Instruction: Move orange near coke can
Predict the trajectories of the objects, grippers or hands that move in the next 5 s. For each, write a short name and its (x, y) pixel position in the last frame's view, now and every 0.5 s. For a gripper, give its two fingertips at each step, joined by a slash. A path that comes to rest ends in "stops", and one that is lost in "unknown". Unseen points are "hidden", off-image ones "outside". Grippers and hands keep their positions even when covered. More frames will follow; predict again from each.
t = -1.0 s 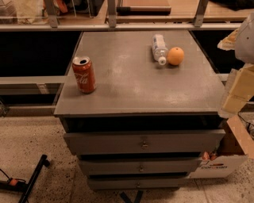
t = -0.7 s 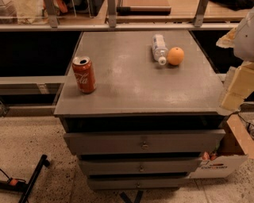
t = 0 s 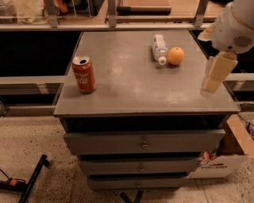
robot gripper with tan fingers: (205, 94)/(199, 38) (200, 82)/(195, 31) (192, 72)/(190, 25) (191, 72)/(191, 25) (189, 69)/(194, 25) (185, 67)/(194, 26) (180, 68)/(192, 32) (176, 70)/(188, 39) (172, 71)/(181, 47) (171, 68)/(177, 52) (172, 66)/(177, 52)

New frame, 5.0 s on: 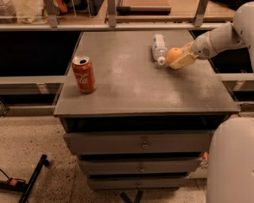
orange: (175, 57) (175, 50) (167, 45) (145, 52) (139, 56) (133, 61) (122, 68) (112, 76) (104, 80) (104, 77) (104, 74)
robot gripper with tan fingers: (172, 66)/(177, 52) (172, 60)/(177, 44) (164, 57)/(169, 39) (145, 64)/(147, 44) (140, 67)/(141, 46) (134, 72)/(135, 51) (123, 79)/(124, 59) (113, 87)/(114, 66) (106, 92)/(106, 70) (105, 89)/(106, 67) (105, 85)/(106, 64)

